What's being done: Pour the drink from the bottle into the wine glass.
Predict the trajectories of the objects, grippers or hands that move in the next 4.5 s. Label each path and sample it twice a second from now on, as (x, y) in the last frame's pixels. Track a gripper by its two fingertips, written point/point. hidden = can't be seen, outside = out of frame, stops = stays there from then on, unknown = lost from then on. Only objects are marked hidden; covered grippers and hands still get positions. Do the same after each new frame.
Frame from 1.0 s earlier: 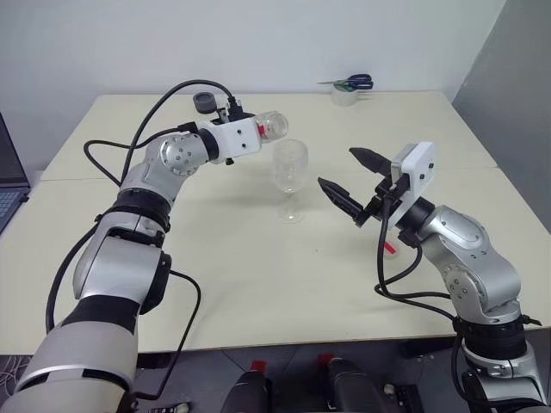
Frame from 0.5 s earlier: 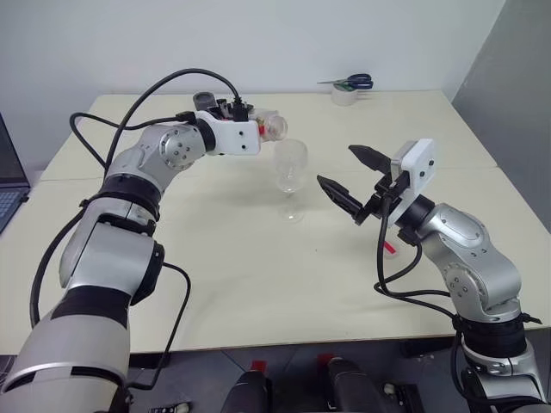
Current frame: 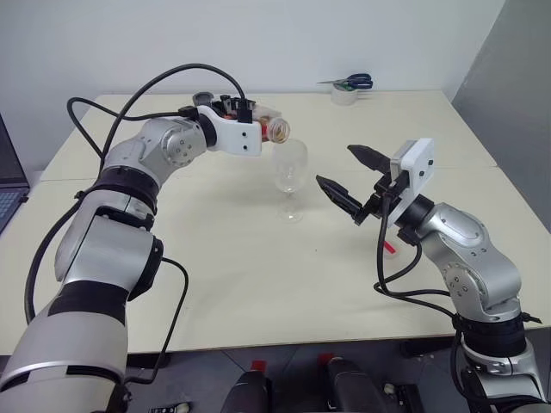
clear plastic drink bottle: (249, 117) (247, 114) (245, 112) (243, 103) (242, 98) (246, 95) (252, 99) (197, 111) (165, 141) (167, 176)
left gripper: (253, 102)/(241, 130) (252, 99)/(238, 127) (251, 97)/(237, 125) (249, 89)/(234, 116) (248, 83)/(233, 111) (252, 80)/(238, 109) (253, 81)/(250, 114) (188, 108)/(207, 118) (151, 146)/(180, 143) (154, 179)/(181, 175)
right gripper: (316, 176)/(347, 147) (313, 177)/(343, 147) (313, 178)/(343, 148) (313, 182)/(344, 151) (314, 180)/(345, 151) (314, 180)/(345, 151) (312, 178)/(342, 147) (311, 211)/(335, 174) (306, 229)/(326, 189) (301, 225)/(322, 186)

